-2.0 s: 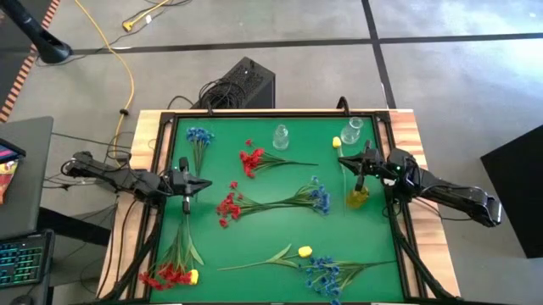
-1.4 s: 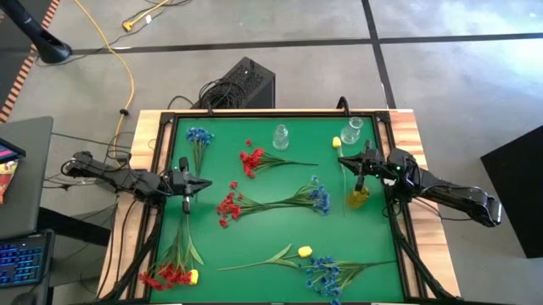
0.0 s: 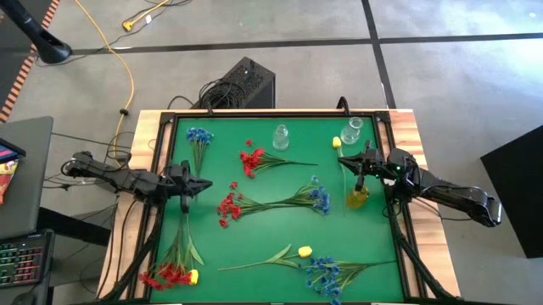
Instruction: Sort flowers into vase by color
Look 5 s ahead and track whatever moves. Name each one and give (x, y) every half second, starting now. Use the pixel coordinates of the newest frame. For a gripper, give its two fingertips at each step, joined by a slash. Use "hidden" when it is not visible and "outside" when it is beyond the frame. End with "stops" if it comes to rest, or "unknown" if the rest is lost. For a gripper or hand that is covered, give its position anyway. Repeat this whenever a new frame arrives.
robot's left gripper: (213, 184)/(213, 184) (207, 166)/(207, 166) (202, 153)/(202, 153) (206, 155)/(206, 155) (222, 156)/(222, 156) (233, 157)/(233, 159) (230, 147)/(234, 157) stops
robot's right gripper: (338, 161)/(339, 160) (338, 161)/(339, 160) (340, 156)/(340, 155) (340, 150)/(340, 149) (336, 150)/(337, 149) (334, 153)/(336, 151) (330, 161)/(339, 155) (338, 167)/(349, 161) (338, 175)/(348, 171) (339, 181)/(349, 176) (343, 177)/(343, 177)

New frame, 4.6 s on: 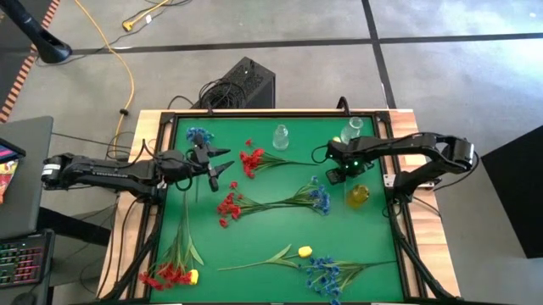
yellow tulip: (341, 171) (340, 163) (323, 138) (304, 107) (295, 87) (321, 75) (352, 71) (361, 80) (361, 92) (360, 97) (360, 99)
yellow glass vase: (357, 197) (365, 196) (378, 195) stops
robot's left gripper: (231, 151)/(235, 161) (231, 151)/(235, 161) (231, 151)/(235, 161) (231, 150)/(235, 160) (230, 146)/(234, 155) (229, 148)/(233, 157) (229, 149)/(233, 157) (229, 149)/(233, 158) (229, 148)/(233, 157) (229, 148)/(233, 157) (235, 162)/(236, 172)
robot's right gripper: (339, 180)/(349, 177) (341, 174)/(341, 174) (320, 146)/(321, 146) (302, 103)/(302, 102) (286, 96)/(286, 96) (320, 86)/(321, 85) (355, 80)/(356, 80) (363, 91)/(363, 91) (359, 101)/(361, 101) (358, 111)/(364, 109) (356, 124)/(366, 120)

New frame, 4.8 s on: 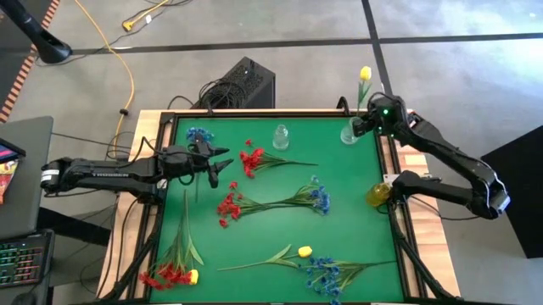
yellow tulip: (273, 259) (273, 259) (273, 259) (273, 259) (273, 259) (272, 259) (272, 259) (274, 257) (282, 243) (289, 229) (298, 210)
robot's left gripper: (230, 152)/(234, 161) (236, 176)/(235, 187) (251, 210)/(248, 221) (266, 238)/(263, 248) (274, 260)/(272, 270) (272, 263)/(272, 272) (264, 254)/(265, 263) (262, 259)/(262, 267) (263, 263)/(263, 263) (275, 242)/(275, 242) (297, 209)/(297, 209)
robot's right gripper: (358, 117)/(368, 113) (345, 137)/(353, 132) (337, 152)/(345, 145) (331, 182)/(337, 174) (328, 209)/(333, 198) (333, 219)/(336, 207) (334, 220)/(337, 209) (334, 220)/(337, 208) (335, 223)/(337, 211) (337, 226)/(339, 214) (338, 227)/(340, 215)

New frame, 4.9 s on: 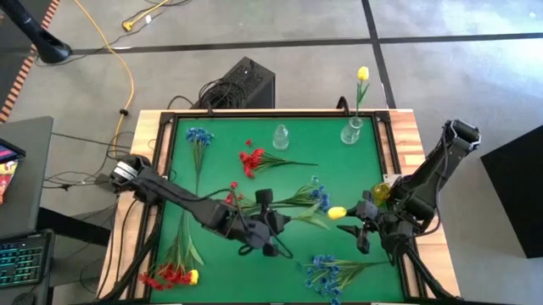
yellow tulip: (295, 219) (310, 176) (324, 133) (351, 107) (354, 93) (358, 99) (361, 109) (365, 116) (368, 116) (372, 117) (376, 112)
robot's left gripper: (291, 217)/(291, 217) (321, 180)/(321, 180) (323, 141)/(323, 141) (356, 122)/(356, 122) (352, 107)/(352, 107) (356, 111)/(356, 111) (359, 121)/(359, 121) (362, 129)/(362, 129) (363, 132)/(363, 132) (363, 130)/(363, 131) (356, 125)/(354, 133)
robot's right gripper: (338, 228)/(340, 215) (337, 218)/(339, 205) (344, 201)/(347, 189) (349, 198)/(352, 186) (350, 199)/(352, 187) (354, 161)/(360, 151) (363, 132)/(372, 121) (360, 130)/(369, 120) (356, 131)/(363, 122) (361, 125)/(362, 125) (373, 112)/(374, 112)

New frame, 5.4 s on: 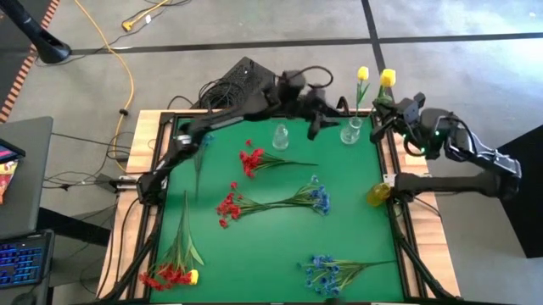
yellow tulip: (381, 103) (370, 96) (366, 97) (363, 99) (360, 103) stops
robot's left gripper: (339, 114)/(339, 123) (292, 105)/(294, 115) (256, 116)/(260, 124) (249, 130)/(252, 138) (250, 134)/(253, 141) (251, 136)/(253, 144) (253, 145)/(254, 153) (253, 187)/(252, 197) (224, 221)/(225, 229) (202, 219)/(208, 224) (187, 228)/(195, 231)
robot's right gripper: (373, 102)/(374, 102) (366, 98)/(367, 98) (364, 99)/(365, 99) (359, 105)/(360, 105) (356, 108)/(359, 107) (356, 119)/(366, 114) (357, 133)/(366, 126) (343, 158)/(350, 149) (324, 178)/(327, 167) (308, 196)/(311, 184) (306, 197)/(308, 184)

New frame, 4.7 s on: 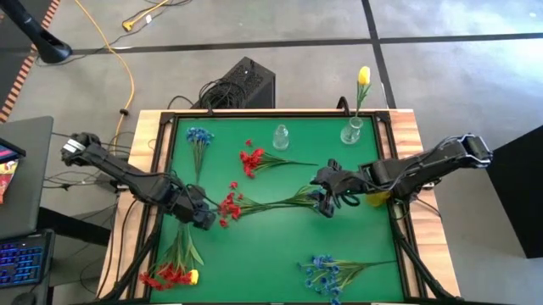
yellow tulip: (191, 244) (191, 244) (191, 244) (191, 245) (202, 236) (214, 227) (232, 222) (254, 219) (277, 216) (288, 212) (293, 208)
robot's left gripper: (197, 222)/(204, 226) (186, 229)/(194, 231) (186, 229)/(195, 231) (185, 232)/(193, 234) (192, 231)/(192, 231) (210, 219)/(210, 219) (229, 203)/(229, 203) (254, 199)/(254, 199) (279, 202)/(279, 202) (297, 196)/(297, 196) (297, 195)/(297, 195)
robot's right gripper: (307, 196)/(310, 184) (306, 197)/(308, 184) (306, 197)/(308, 184) (306, 197)/(307, 184) (305, 197)/(307, 184) (305, 197)/(307, 184) (300, 196)/(301, 182) (294, 197)/(291, 186) (293, 194)/(291, 187) (294, 189)/(293, 185) (294, 185)/(294, 184)

